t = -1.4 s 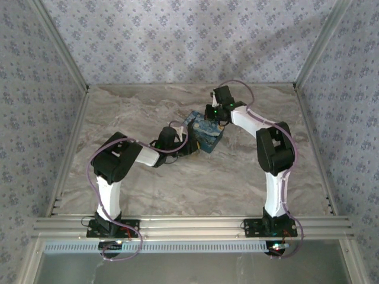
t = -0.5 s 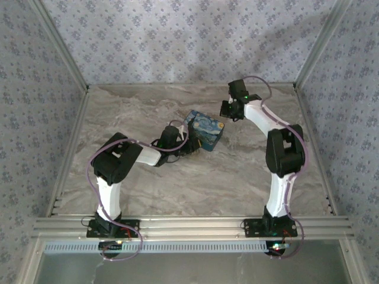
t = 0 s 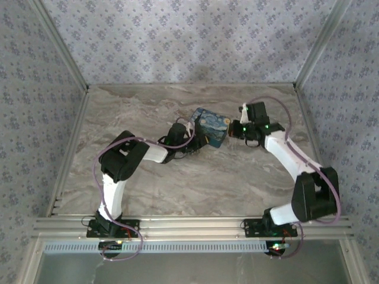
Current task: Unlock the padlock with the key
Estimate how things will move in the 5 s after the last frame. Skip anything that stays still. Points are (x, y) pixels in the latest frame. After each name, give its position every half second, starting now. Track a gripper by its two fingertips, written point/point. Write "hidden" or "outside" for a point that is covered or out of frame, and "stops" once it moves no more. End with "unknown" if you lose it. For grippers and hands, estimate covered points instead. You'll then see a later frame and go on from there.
robot's right gripper: (230, 130)/(230, 130) (221, 150)/(221, 150) (217, 151)/(217, 151) (215, 148)/(215, 148) (214, 147)/(215, 148) (214, 148)/(214, 148) (213, 148)/(213, 148) (214, 146)/(214, 146) stops

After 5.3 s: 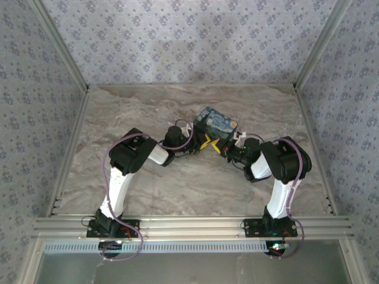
blue Starry Night tin box: (216, 125) (215, 125) (215, 125) (215, 125) (214, 125) (214, 125) (212, 124) (210, 123) (208, 121) stops
robot's left gripper: (209, 141)/(210, 140) (209, 140)/(210, 139) (209, 140)/(210, 139) (210, 139)/(210, 138) (209, 138)/(210, 137) (209, 138)/(209, 137) (208, 138)/(208, 137) (208, 138)/(208, 137) stops
robot's right gripper: (213, 142)/(213, 142) (212, 143)/(212, 143) (212, 147)/(212, 147) (212, 147)/(212, 147) (212, 145)/(212, 146) (213, 144)/(213, 144) (211, 143)/(211, 143) (210, 141)/(211, 141) (208, 138)/(208, 139) (206, 137)/(206, 137) (208, 140)/(208, 141)

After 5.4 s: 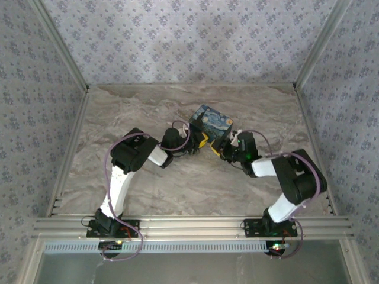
robot's left gripper: (207, 138)/(208, 137) (208, 139)/(208, 138) (208, 140)/(209, 139) (209, 139)/(209, 139) (209, 140)/(209, 139) (207, 140)/(207, 139) (207, 141)/(207, 140) (203, 145)/(204, 141) (190, 139)/(193, 134) (179, 118)/(183, 113) (182, 114)/(186, 109)

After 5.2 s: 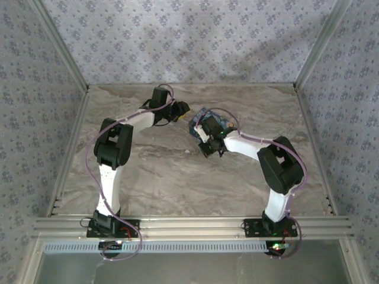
blue Starry Night tin box: (211, 127) (209, 128) (208, 128) (208, 128) (208, 128) (207, 128) (208, 130) (212, 133) (215, 136) stops
robot's left gripper: (185, 114)/(189, 110) (188, 117)/(193, 113) (190, 116)/(192, 113) (190, 116)/(192, 114) (190, 115)/(192, 113) (191, 113)/(191, 113) (191, 118)/(192, 117) (193, 121)/(194, 121) (198, 126)/(199, 125) (183, 128)/(185, 125) (174, 131)/(179, 127)
robot's right gripper: (206, 148)/(206, 147) (201, 144)/(201, 143) (199, 144)/(200, 144) (202, 147)/(202, 147) (198, 143)/(198, 143) (196, 142)/(197, 142) (200, 147)/(201, 147) (201, 148)/(202, 148) (199, 154)/(199, 154) (203, 151)/(203, 151) (242, 149)/(242, 149)

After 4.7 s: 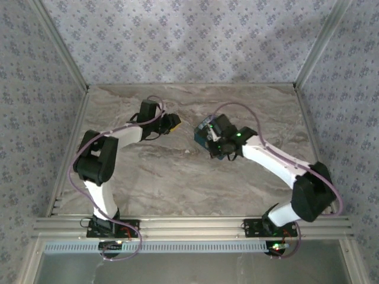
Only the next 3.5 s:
robot's left gripper: (177, 125)/(181, 122) (174, 135)/(180, 132) (172, 138)/(177, 135) (163, 137)/(171, 133) (137, 135)/(154, 128) (108, 137)/(129, 134) (97, 143)/(117, 138) (106, 139)/(125, 136)
robot's right gripper: (214, 148)/(214, 148) (252, 159)/(252, 159) (254, 166)/(255, 166) (254, 163)/(262, 168) (256, 144)/(277, 154) (268, 142)/(289, 148) (268, 140)/(289, 146) (258, 136)/(278, 139)

